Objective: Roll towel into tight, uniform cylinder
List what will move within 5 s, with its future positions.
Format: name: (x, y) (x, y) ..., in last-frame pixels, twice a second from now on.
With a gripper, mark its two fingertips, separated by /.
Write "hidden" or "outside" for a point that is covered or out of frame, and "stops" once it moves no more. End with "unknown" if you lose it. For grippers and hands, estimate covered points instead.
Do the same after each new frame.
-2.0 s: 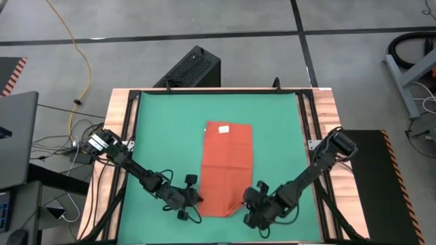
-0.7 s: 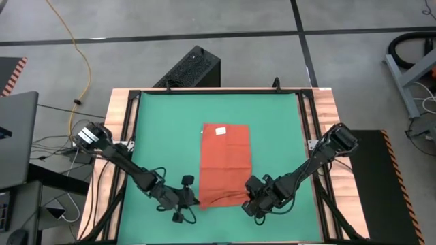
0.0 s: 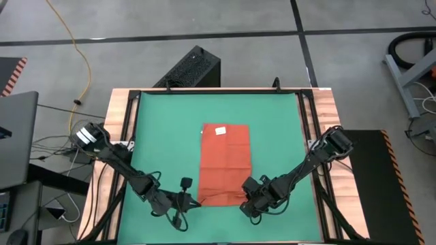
robot's left gripper: (201, 206)/(201, 206) (207, 203)/(207, 203) (209, 208)/(209, 208) (209, 200)/(209, 200) (205, 198)/(205, 198) stops

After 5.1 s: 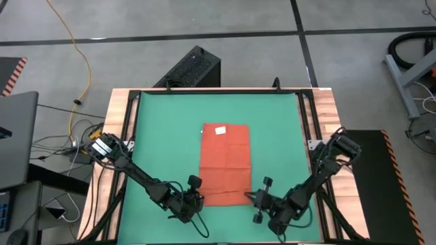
robot's right gripper: (244, 194)/(245, 192) (241, 207)/(241, 194) (245, 206)/(245, 193) (247, 203)/(246, 191) (245, 201)/(246, 191) (245, 198)/(245, 196) (246, 203)/(246, 202) (247, 202)/(247, 201) (245, 200)/(245, 200) (247, 197)/(247, 197) (246, 196)/(247, 196)

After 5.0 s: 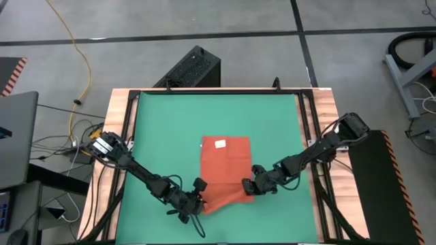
robot's left gripper: (205, 204)/(205, 204) (201, 198)/(201, 198) (206, 218)/(206, 218) (211, 222)/(211, 222) (213, 207)/(213, 207) (209, 199)/(209, 199) (207, 194)/(207, 194) (212, 197)/(212, 197) (209, 190)/(209, 190) stops
robot's right gripper: (247, 196)/(247, 196) (246, 194)/(246, 194) (246, 193)/(246, 193) (246, 191)/(246, 191) (246, 191)/(246, 191) (246, 192)/(247, 192) (246, 192)/(247, 192) (246, 191)/(246, 191) (245, 189)/(246, 189) (244, 191)/(248, 188) (246, 182)/(250, 178)

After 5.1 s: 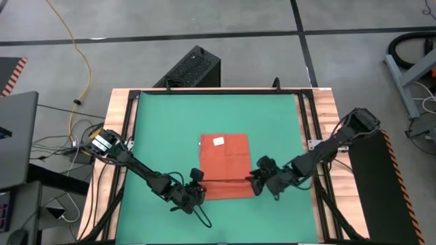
robot's left gripper: (207, 190)/(207, 190) (207, 190)/(207, 190) (206, 196)/(206, 196) (209, 186)/(209, 186) (206, 186)/(206, 186) (204, 185)/(204, 185) (203, 183)/(203, 183) (204, 182)/(204, 182) (203, 183)/(203, 183) stops
robot's right gripper: (245, 180)/(250, 175) (242, 189)/(243, 187) (243, 189)/(243, 188) (243, 189)/(243, 189) (241, 190)/(241, 189) (243, 204)/(242, 195) (244, 202)/(243, 188) (245, 196)/(245, 184) (244, 193)/(246, 182) (245, 190)/(245, 189) (244, 192)/(244, 192)

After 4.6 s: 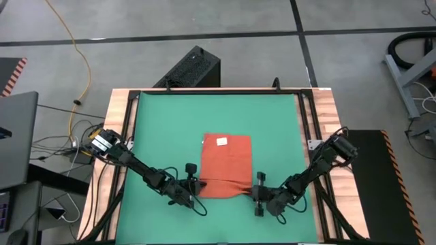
robot's left gripper: (203, 184)/(203, 184) (202, 186)/(202, 186) (202, 190)/(202, 190) (202, 192)/(202, 192) (196, 194)/(196, 194) (204, 189)/(204, 189) (209, 186)/(209, 186) (210, 181)/(210, 181) (204, 179)/(204, 179) (201, 178)/(201, 178) (198, 178)/(198, 178)
robot's right gripper: (245, 190)/(245, 190) (244, 190)/(244, 190) (243, 184)/(244, 184) (244, 177)/(244, 177) (242, 181)/(242, 181) (241, 182)/(241, 182) (241, 182)/(241, 182) (241, 182)/(242, 182) (241, 182)/(242, 182) (236, 183)/(238, 182) (237, 184)/(240, 181)

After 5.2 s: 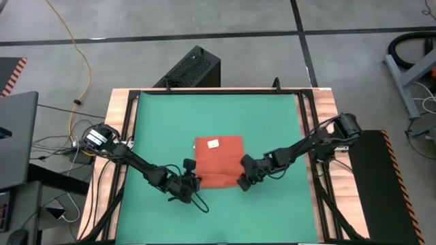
robot's left gripper: (198, 178)/(198, 178) (198, 178)/(198, 178) (197, 178)/(197, 178) (197, 177)/(197, 177) (210, 177)/(210, 177) (207, 178)/(207, 178) (206, 178)/(206, 178) (202, 179)/(202, 179) stops
robot's right gripper: (240, 183)/(243, 179) (243, 168)/(246, 163) (238, 174)/(240, 170) (232, 179)/(233, 175) (231, 180)/(232, 176) (227, 178)/(228, 174) (223, 157)/(224, 153) (229, 158)/(230, 154) (231, 160)/(232, 156) (230, 165)/(231, 161) (226, 192)/(227, 183)

